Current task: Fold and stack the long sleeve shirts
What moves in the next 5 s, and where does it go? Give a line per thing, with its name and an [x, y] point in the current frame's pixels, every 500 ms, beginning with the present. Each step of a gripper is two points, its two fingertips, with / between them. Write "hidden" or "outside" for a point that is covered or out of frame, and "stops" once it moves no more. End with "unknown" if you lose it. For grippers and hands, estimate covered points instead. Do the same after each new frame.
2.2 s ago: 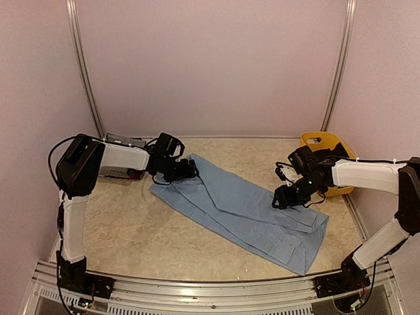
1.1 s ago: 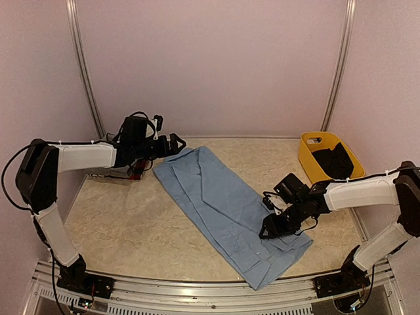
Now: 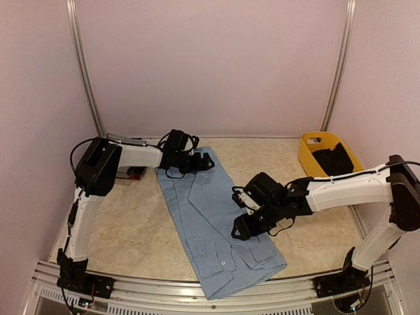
light blue long sleeve shirt: [214, 226] [222, 227] [228, 227] [228, 227] [228, 227] [228, 227] [229, 225] [231, 220] [227, 209] [227, 203] [227, 203]
robot's left gripper: [197, 168]/[214, 165] [218, 166]/[233, 164] [228, 167]/[241, 162] [208, 135]/[220, 130] [182, 166]/[199, 162] [176, 189]/[196, 190] [189, 214]/[209, 217] [198, 216]/[218, 218] [199, 196]/[219, 196] [200, 190]/[218, 189] [187, 172]/[204, 176]
robot's right gripper: [232, 235]/[246, 231] [241, 231]/[255, 228] [244, 230]/[258, 227] [237, 224]/[251, 219] [225, 174]/[238, 173] [221, 176]/[231, 175] [232, 167]/[242, 168] [233, 161]/[243, 163] [243, 154]/[252, 156] [247, 152]/[257, 154] [255, 148]/[267, 148]

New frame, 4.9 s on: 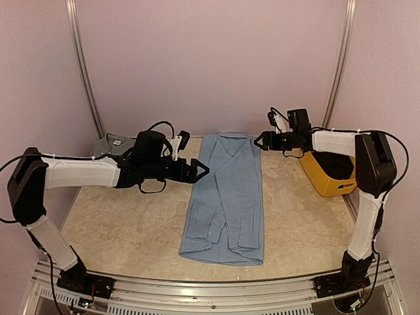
robot's left gripper: [190, 169]/[209, 172] [189, 202]/[204, 221] [195, 227]/[199, 255] [188, 232]/[189, 258] [188, 238]/[189, 258] [192, 248]/[192, 250] [187, 253]/[187, 253] [184, 253]/[184, 253] [183, 253]/[183, 253] [181, 257]/[181, 257] [183, 247]/[183, 247]
robot's right gripper: [254, 143]/[265, 144] [253, 216]/[263, 207] [256, 245]/[267, 235] [250, 255]/[261, 244] [248, 256]/[259, 245] [248, 257]/[259, 246] [246, 264]/[258, 251] [238, 276]/[247, 260] [240, 273]/[245, 264] [239, 274]/[239, 273] [238, 270]/[238, 270]

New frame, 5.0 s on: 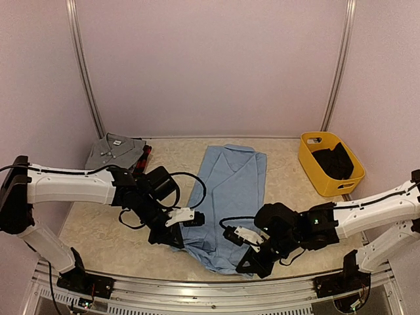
light blue long sleeve shirt: [226, 211] [226, 200] [226, 190] [226, 187] [225, 187] [225, 187] [225, 187] [225, 189] [226, 202] [237, 214] [237, 214]
robot's left gripper: [183, 247]/[183, 247] [196, 210]/[196, 210] [202, 185]/[202, 185] [204, 178]/[204, 178] [201, 171]/[207, 173] [180, 165]/[189, 167] [180, 174]/[190, 176] [173, 180]/[185, 182] [174, 196]/[185, 200] [180, 211]/[186, 227] [194, 236]/[193, 251]
robot's right gripper: [238, 270]/[238, 270] [247, 226]/[247, 226] [251, 199]/[251, 199] [249, 189]/[249, 189] [250, 180]/[258, 179] [252, 183]/[261, 181] [234, 211]/[244, 205] [230, 227]/[240, 218] [221, 255]/[229, 243] [252, 265]/[265, 253] [256, 262]/[269, 251]

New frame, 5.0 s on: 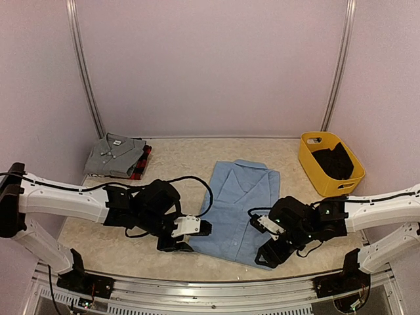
light blue long sleeve shirt: [237, 214] [237, 214] [237, 214] [236, 216] [233, 221] [232, 224] [231, 224] [232, 226] [234, 232] [220, 231] [219, 226]
robot's left gripper: [194, 236]/[193, 251] [197, 241]/[194, 255] [196, 241]/[194, 253] [195, 252]/[195, 253] [188, 263]/[188, 263] [185, 264]/[185, 264] [184, 264]/[184, 264] [184, 263]/[184, 263] [181, 264]/[181, 264] [171, 242]/[171, 242] [182, 221]/[182, 221]
robot's right gripper: [256, 262]/[269, 251] [256, 265]/[268, 254] [256, 266]/[267, 256] [256, 267]/[267, 256] [255, 282]/[266, 267] [250, 284]/[261, 270] [250, 281]/[256, 273] [253, 281]/[253, 281] [245, 288]/[245, 288] [240, 273]/[241, 273] [250, 235]/[250, 235]

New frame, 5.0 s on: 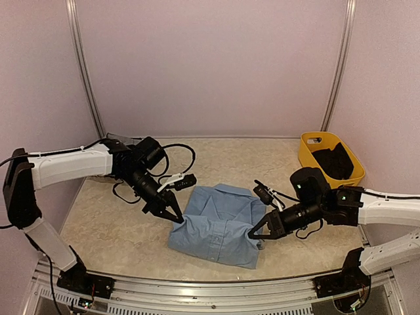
light blue long sleeve shirt: [219, 226] [221, 219] [215, 224] [211, 229] [216, 224] [220, 211] [220, 202] [219, 197] [219, 197] [217, 196] [217, 194]
robot's left gripper: [182, 221]/[182, 221] [187, 212]/[187, 212] [170, 226]/[170, 226] [173, 210]/[173, 210] [187, 203]/[187, 203] [197, 184]/[197, 184] [201, 170]/[201, 170] [205, 168]/[205, 168] [205, 168]/[205, 168] [205, 168]/[205, 168] [197, 163]/[197, 163]
robot's right gripper: [250, 235]/[250, 235] [251, 228]/[251, 228] [243, 255]/[243, 255] [240, 245]/[240, 245] [251, 219]/[251, 219] [255, 195]/[255, 196] [259, 182]/[261, 190] [251, 179]/[261, 181] [243, 193]/[255, 192] [241, 197]/[244, 197] [231, 184]/[231, 185]

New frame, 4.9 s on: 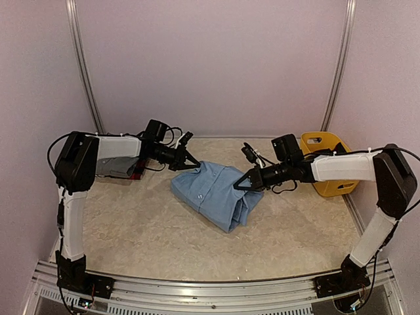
light blue long sleeve shirt: [217, 194] [214, 192] [219, 190] [224, 185] [230, 183] [231, 184] [227, 187] [221, 188] [216, 187] [218, 184] [225, 182]
robot's left gripper: [199, 166]/[199, 166] [196, 157]/[196, 157] [199, 151]/[201, 150] [190, 154]/[203, 150] [198, 176]/[214, 177] [201, 180]/[220, 184] [187, 180]/[208, 183] [169, 179]/[191, 183] [168, 183]/[189, 187] [171, 186]/[192, 191] [192, 188]/[211, 196]
robot's right gripper: [234, 187]/[234, 187] [230, 192]/[230, 192] [237, 187]/[237, 187] [252, 181]/[253, 182] [261, 175]/[269, 178] [259, 175]/[267, 178] [253, 186]/[259, 188] [244, 197]/[245, 197] [233, 185]/[233, 185] [242, 186]/[248, 186] [249, 177]/[260, 175]

